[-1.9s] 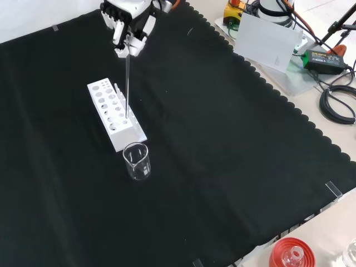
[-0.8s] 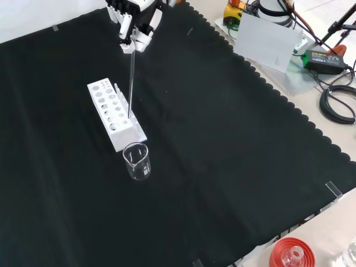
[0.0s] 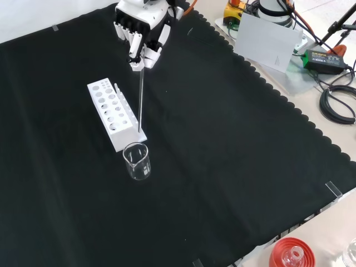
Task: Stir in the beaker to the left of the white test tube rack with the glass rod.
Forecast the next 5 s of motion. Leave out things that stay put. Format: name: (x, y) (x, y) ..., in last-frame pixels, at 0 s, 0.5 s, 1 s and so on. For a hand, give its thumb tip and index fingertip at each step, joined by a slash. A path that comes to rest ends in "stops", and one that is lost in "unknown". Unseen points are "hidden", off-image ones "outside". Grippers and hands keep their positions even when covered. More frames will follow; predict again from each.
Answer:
glass rod: (141, 88) (141, 96) (136, 110) (132, 122) (129, 128) (132, 131) (138, 134) (135, 140) (126, 140) (122, 134) (129, 134)
white five-fingered robot hand: (148, 65)/(137, 68) (147, 72)/(137, 76) (141, 87)/(132, 90) (136, 99)/(126, 103) (132, 106)/(123, 109) (135, 111)/(126, 114) (141, 114)/(132, 118) (138, 120)/(129, 124) (125, 118)/(116, 122) (119, 109)/(110, 113) (128, 110)/(119, 114)

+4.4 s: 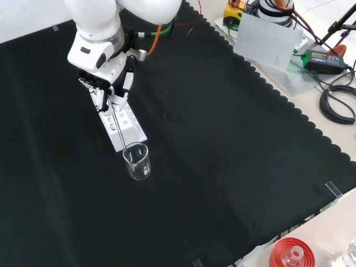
glass rod: (121, 134) (127, 134) (134, 134) (141, 133) (134, 133) (133, 130) (146, 132) (146, 137) (131, 138) (131, 136) (136, 133)
white five-fingered robot hand: (117, 108)/(108, 112) (126, 110)/(117, 114) (135, 111)/(126, 115) (144, 113)/(135, 117) (137, 112)/(128, 115) (135, 108)/(126, 111) (151, 110)/(142, 114) (153, 118)/(144, 122) (131, 117)/(122, 121) (131, 114)/(122, 118) (138, 111)/(129, 115)

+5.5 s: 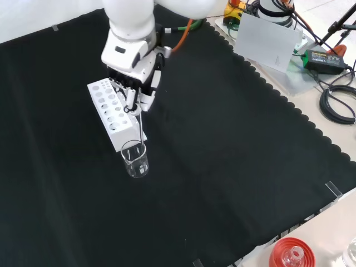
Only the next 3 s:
glass rod: (141, 130) (141, 134) (135, 130) (132, 127) (137, 131) (132, 133) (128, 132)
white five-fingered robot hand: (145, 108)/(136, 112) (145, 116)/(136, 120) (138, 109)/(129, 112) (134, 104)/(125, 108) (139, 110)/(130, 114) (133, 110)/(124, 114) (129, 108)/(120, 112)

